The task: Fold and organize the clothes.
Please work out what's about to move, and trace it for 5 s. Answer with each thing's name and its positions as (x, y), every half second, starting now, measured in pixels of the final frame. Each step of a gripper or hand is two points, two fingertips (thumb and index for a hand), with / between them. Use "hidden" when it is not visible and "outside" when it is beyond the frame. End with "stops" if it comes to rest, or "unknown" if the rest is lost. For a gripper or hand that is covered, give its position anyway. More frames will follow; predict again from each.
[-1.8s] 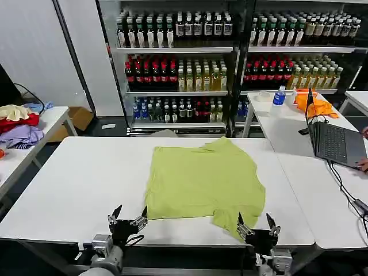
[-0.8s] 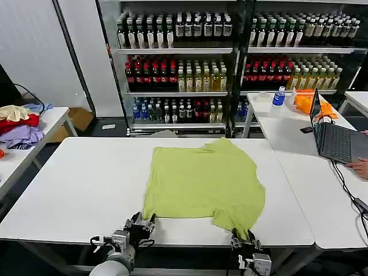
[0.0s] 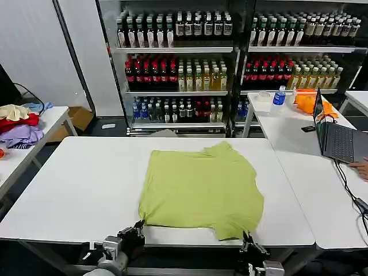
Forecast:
green T-shirt: (203, 191) (203, 188) (203, 183) (202, 181) (203, 180) (203, 180) (204, 180) (204, 180) (204, 181) (202, 181) (200, 186)
hand on the left: (364, 158)/(348, 165) (366, 165)/(357, 169) outside outside outside outside outside outside outside outside outside
robot's left gripper: (144, 222)/(145, 222) (140, 216)/(140, 216) (147, 207)/(147, 207) (152, 200)/(153, 200) (153, 194)/(154, 194) (153, 188)/(155, 188) (145, 186)/(163, 191) (138, 192)/(156, 197) (146, 198)/(146, 198) (146, 202)/(146, 202) (144, 204)/(145, 204)
robot's right gripper: (250, 228)/(250, 228) (258, 211)/(258, 211) (253, 192)/(253, 192) (250, 179)/(250, 179) (246, 178)/(246, 178) (243, 179)/(243, 179) (234, 183)/(252, 178) (243, 189)/(264, 186) (252, 201)/(265, 201) (256, 204)/(256, 204) (258, 207)/(258, 207)

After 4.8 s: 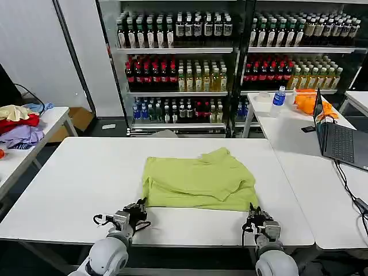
green T-shirt: (200, 182) (201, 192) (200, 202) (200, 203) (200, 203) (200, 203) (197, 203) (195, 202) (195, 202) (194, 203) (194, 207)
robot's left gripper: (145, 203)/(145, 203) (143, 210)/(144, 210) (130, 218)/(151, 224) (123, 209)/(144, 215) (133, 185)/(151, 190) (136, 174)/(153, 178) (143, 179)/(144, 179) (145, 184)/(146, 184) (146, 181)/(147, 181) (144, 177)/(144, 177) (142, 188)/(142, 188)
robot's right gripper: (256, 205)/(256, 205) (260, 214)/(260, 214) (253, 220)/(276, 218) (259, 199)/(282, 198) (240, 168)/(259, 168) (228, 155)/(245, 154) (225, 161)/(225, 161) (222, 163)/(222, 163) (223, 157)/(223, 157) (231, 153)/(231, 153) (240, 172)/(240, 172)

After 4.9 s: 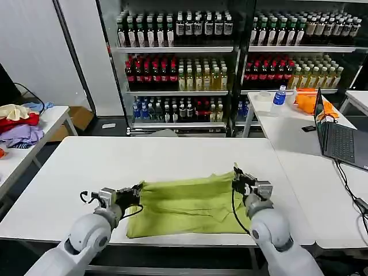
green T-shirt: (194, 206) (194, 213) (195, 214) (195, 214) (196, 214) (196, 214) (197, 214) (190, 212) (160, 207) (148, 203) (164, 206)
robot's left gripper: (142, 185)/(142, 185) (142, 200)/(142, 200) (139, 203)/(148, 206) (131, 199)/(150, 205) (124, 207)/(144, 209) (141, 212)/(141, 212) (143, 216)/(144, 216) (139, 215)/(139, 215) (104, 197)/(105, 196) (101, 179)/(101, 179) (144, 187)/(145, 187)
robot's right gripper: (238, 168)/(238, 168) (245, 187)/(245, 187) (233, 193)/(253, 193) (240, 194)/(261, 193) (256, 200)/(280, 199) (261, 204)/(285, 203) (263, 204)/(287, 204) (265, 204)/(290, 203) (264, 202)/(288, 202) (264, 205)/(288, 204) (262, 206)/(285, 206)

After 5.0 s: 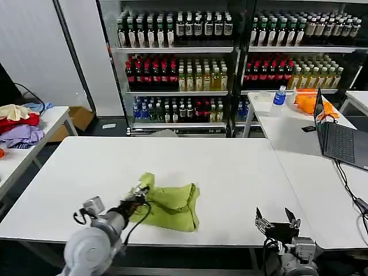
green T-shirt: (164, 206) (166, 206) (168, 207) (171, 207) (171, 207) (171, 207) (163, 203) (142, 195) (120, 188) (96, 185) (92, 190)
robot's left gripper: (144, 187)/(145, 187) (173, 194)/(173, 193) (178, 197)/(194, 191) (170, 191)/(185, 187) (135, 195)/(152, 192) (141, 202)/(156, 198) (152, 201)/(159, 198) (155, 200)/(156, 200) (149, 196)/(150, 196) (78, 157)/(79, 157) (92, 178)/(92, 178)
robot's right gripper: (262, 206)/(285, 206) (261, 205)/(285, 205) (264, 204)/(288, 204) (264, 203)/(288, 204) (264, 203)/(288, 204) (268, 204)/(293, 204) (271, 205)/(297, 205) (273, 206)/(299, 206) (274, 204)/(300, 205) (269, 201)/(295, 202) (268, 202)/(293, 203)

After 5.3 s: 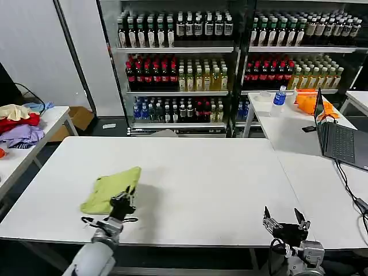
green T-shirt: (112, 193) (143, 187) (160, 188) (177, 189) (177, 189) (177, 189) (176, 189) (176, 189) (182, 187) (195, 185) (195, 185)
robot's left gripper: (125, 185)/(125, 186) (160, 183)/(160, 183) (182, 175)/(200, 183) (185, 166)/(204, 171) (135, 167)/(155, 170) (106, 173)/(127, 176) (97, 175)/(119, 177) (97, 176)/(119, 177) (97, 174)/(119, 176) (101, 175)/(123, 177) (100, 174)/(122, 176)
robot's right gripper: (270, 204)/(295, 206) (269, 203)/(294, 204) (267, 198)/(292, 199) (260, 186)/(284, 185) (253, 180)/(277, 179) (221, 179)/(241, 180) (200, 176)/(213, 178) (201, 178)/(201, 178) (206, 176)/(206, 176) (214, 172)/(229, 176) (225, 167)/(243, 167)

